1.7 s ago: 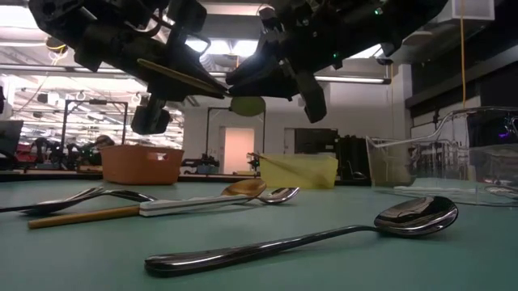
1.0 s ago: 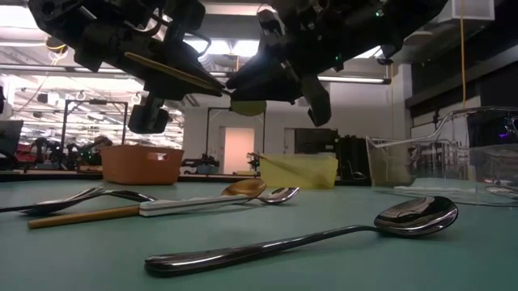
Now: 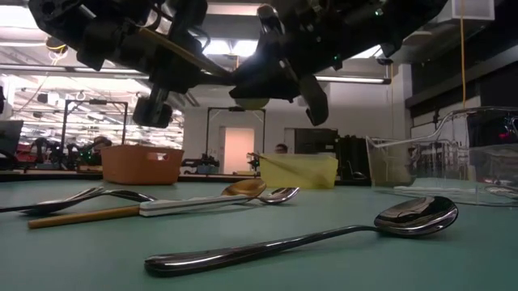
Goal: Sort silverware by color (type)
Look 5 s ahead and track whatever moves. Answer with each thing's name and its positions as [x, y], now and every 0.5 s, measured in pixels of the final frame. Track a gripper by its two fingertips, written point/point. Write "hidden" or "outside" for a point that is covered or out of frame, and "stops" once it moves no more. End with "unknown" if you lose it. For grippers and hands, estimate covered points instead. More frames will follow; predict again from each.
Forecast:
wooden spoon: [210, 70] [214, 71] [217, 71] [223, 70] [236, 58] [249, 47] [256, 49] [269, 84] [285, 112] [291, 135] [294, 150]
robot's left gripper: [228, 78]/[229, 76] [229, 76]/[229, 75] [229, 79]/[231, 73] [230, 82]/[232, 75] [229, 92]/[231, 86] [223, 111]/[225, 106] [186, 160]/[189, 157] stops
robot's right gripper: [230, 95]/[227, 86] [227, 87]/[226, 84] [228, 90]/[228, 90] [229, 93]/[229, 93] [230, 86]/[230, 86] [236, 67]/[236, 67] [254, 52]/[254, 52] [270, 95]/[270, 95] [288, 116]/[288, 116] [291, 150]/[291, 150] [297, 156]/[297, 156]

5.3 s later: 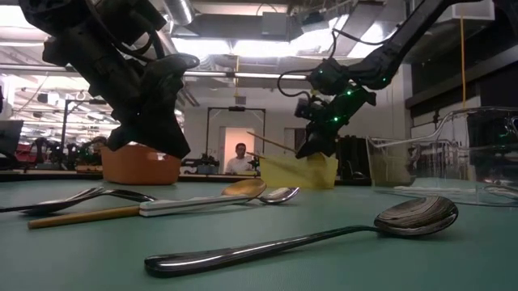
wooden spoon: [295, 151] [296, 159] [297, 168] stops
robot's left gripper: [186, 156]/[188, 153] [186, 156]/[188, 153] [186, 156]/[188, 153] [186, 156]/[188, 153] [184, 157]/[187, 154] [138, 154]/[140, 149] [63, 88]/[67, 76] [24, 77]/[28, 70] [8, 119]/[12, 113] [6, 122]/[9, 114] [17, 125]/[23, 108]
robot's right gripper: [297, 156]/[297, 156] [304, 164]/[304, 164] stops

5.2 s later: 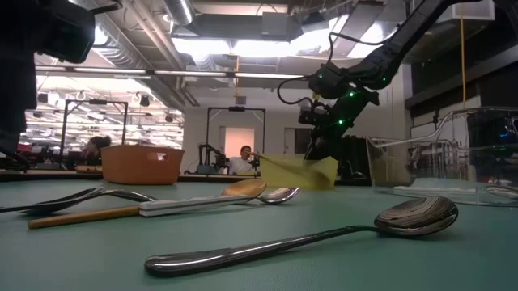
spoon with green and white handle: [36, 207] [36, 207] [36, 207] [36, 207] [35, 206] [43, 197] [57, 182] [83, 174] [131, 150] [179, 125] [227, 101]
robot's left gripper: [17, 128]/[25, 108] outside outside outside outside outside outside [101, 178]/[102, 177] [178, 166]/[179, 165] [236, 130]/[237, 128] [253, 102]/[254, 100]
robot's right gripper: [304, 165]/[304, 163] [304, 165]/[304, 163] [304, 165]/[304, 163] [303, 165]/[304, 162] [303, 163]/[303, 161] [298, 139]/[299, 136] [281, 125]/[280, 123] [269, 114]/[267, 111] [267, 98]/[264, 95] [263, 68]/[258, 65] [262, 65]/[257, 62]

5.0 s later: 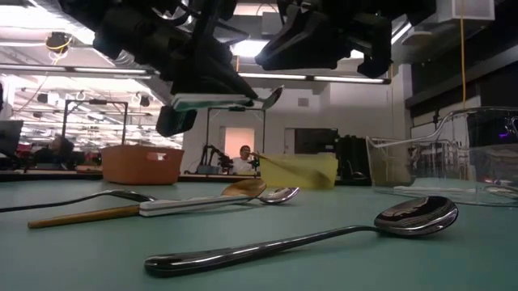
spoon with green and white handle: [227, 101] [229, 79] [237, 70] [240, 62] [242, 54] [249, 48] [250, 46] [259, 48] [294, 48] [350, 23] [383, 27]
robot's left gripper: [253, 102]/[254, 100] [261, 84]/[262, 82] [262, 86]/[262, 84] [266, 76]/[267, 74] [265, 72]/[265, 70] [272, 69]/[274, 65] [272, 70]/[273, 66] [270, 73]/[273, 66] [267, 76]/[270, 68] [248, 103]/[251, 95] [244, 114]/[246, 108]
robot's right gripper: [262, 65]/[257, 62] [262, 68]/[257, 64] [268, 82]/[263, 78] [268, 84]/[264, 80] [268, 90]/[263, 85] [265, 87]/[261, 83] [263, 85]/[263, 85] [266, 87]/[266, 87] [291, 92]/[291, 92] [343, 48]/[343, 48] [387, 43]/[387, 43]

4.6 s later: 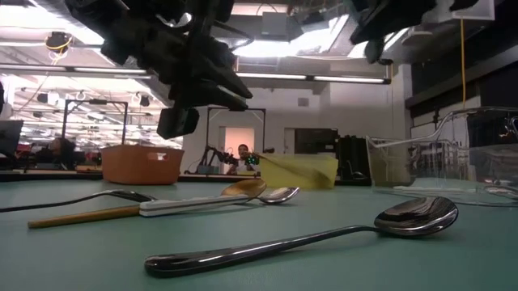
spoon with green and white handle: [360, 19] [388, 28] [423, 65] [445, 97] [452, 126] [448, 151] [453, 173] [453, 177] [455, 180] [454, 186] [453, 189]
robot's left gripper: [246, 106]/[249, 98] [244, 114]/[246, 108] stops
robot's right gripper: [352, 42]/[352, 42] [394, 49]/[394, 49] [435, 83]/[435, 83] [454, 110]/[454, 110] [469, 140]/[469, 140] [465, 168]/[465, 168] [469, 187]/[469, 187] stops

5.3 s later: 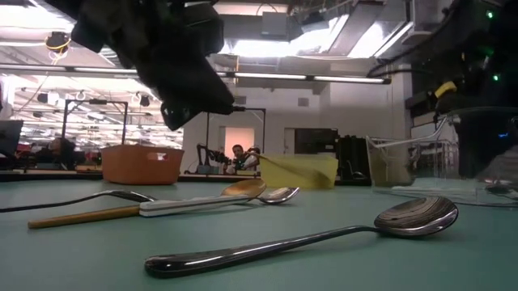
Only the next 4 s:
dark metal spoon: [79, 200] [79, 200] [79, 200] [79, 200] [79, 200] [79, 200] [80, 200] [89, 190] [99, 177]
robot's left gripper: [232, 109]/[232, 102] [145, 142]/[142, 135] [49, 174]/[40, 170] [67, 179]/[58, 169] [93, 186]/[87, 175] [90, 205]/[84, 198] [93, 215]/[88, 210] [96, 212]/[96, 211] [119, 193]/[119, 193]
robot's right gripper: [463, 177]/[469, 178] [425, 122]/[430, 126] [403, 100]/[407, 105] [402, 100]/[406, 105] [402, 100]/[406, 105] [402, 100]/[406, 105] [401, 99]/[405, 104] [375, 74]/[377, 80] [366, 62]/[368, 70]

